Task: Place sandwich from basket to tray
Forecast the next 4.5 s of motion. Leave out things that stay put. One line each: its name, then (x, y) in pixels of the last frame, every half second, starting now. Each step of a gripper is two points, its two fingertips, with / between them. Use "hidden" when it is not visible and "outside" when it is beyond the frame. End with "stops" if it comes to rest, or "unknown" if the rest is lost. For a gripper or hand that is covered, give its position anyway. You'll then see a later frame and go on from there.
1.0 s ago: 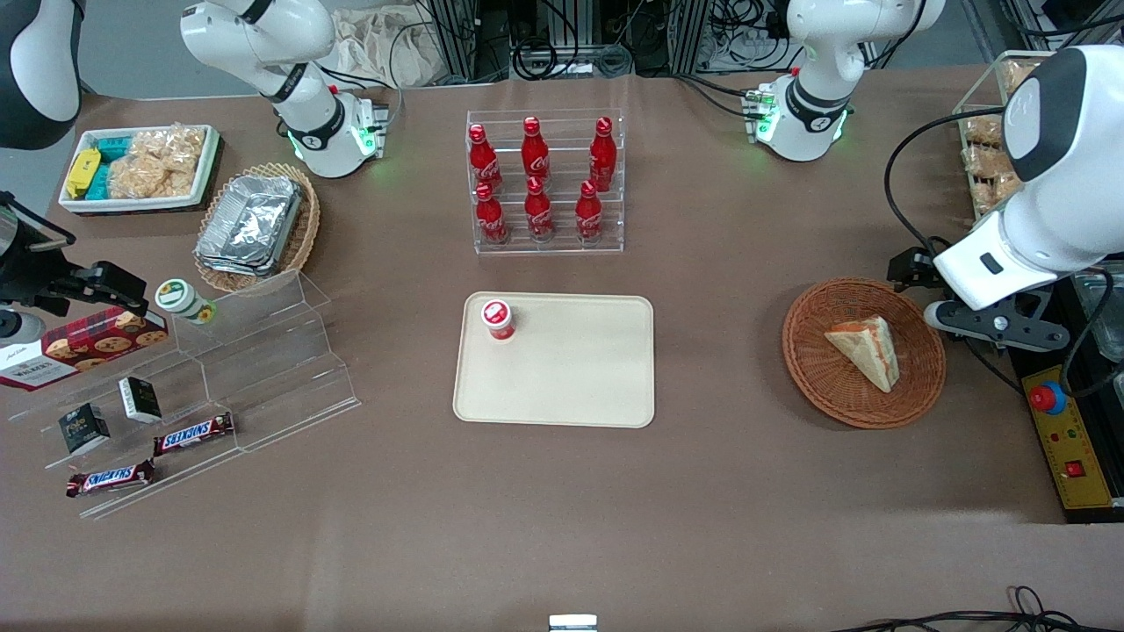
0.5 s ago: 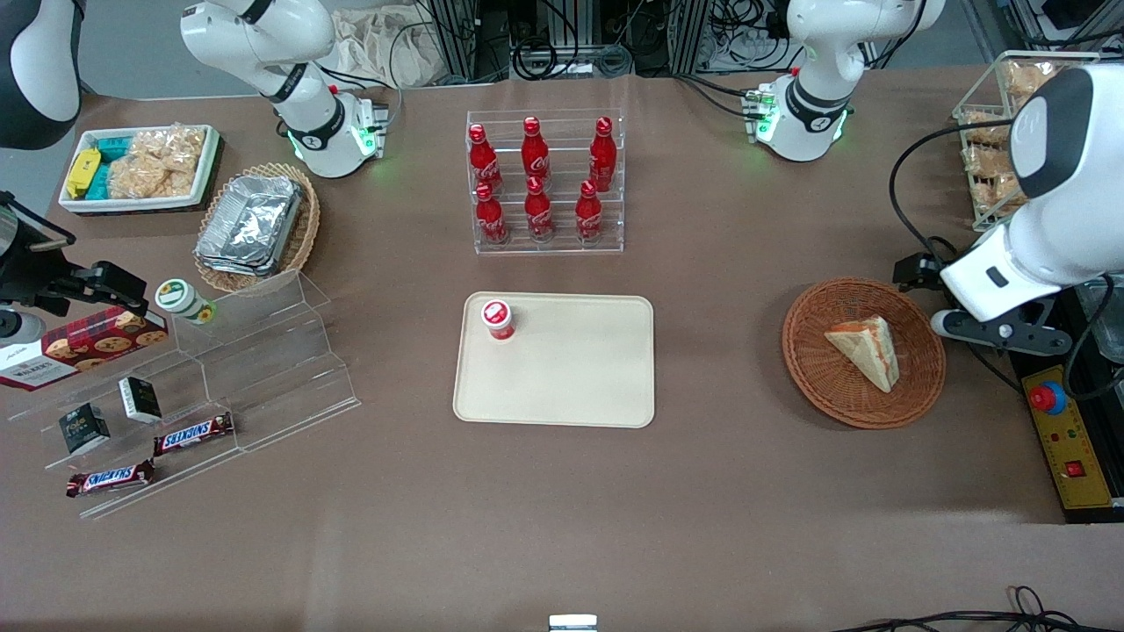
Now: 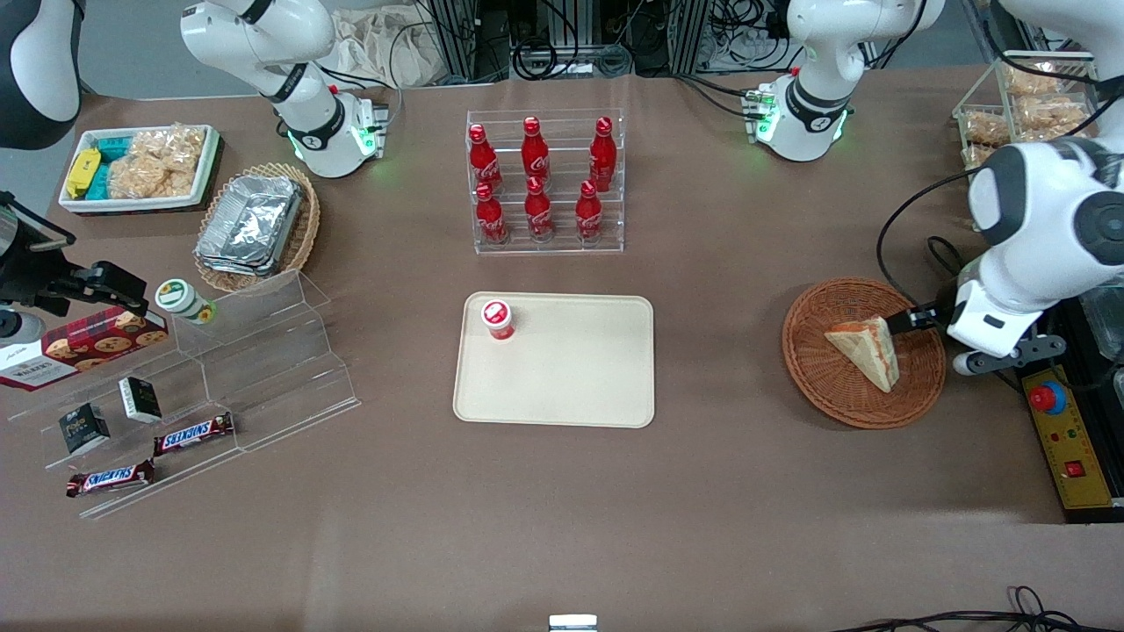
triangular sandwich: (868, 349) (868, 349) (868, 349) (869, 355) (868, 349) (692, 325) hidden (616, 367) stops
gripper: (897, 336)/(950, 323) (878, 362)/(909, 328) (866, 361)/(890, 323) (869, 359)/(882, 337) (858, 337)/(867, 330) (691, 302)/(702, 300) (626, 339)/(636, 339) (616, 356)/(629, 356) (609, 368)/(657, 364) (713, 349)/(773, 339)

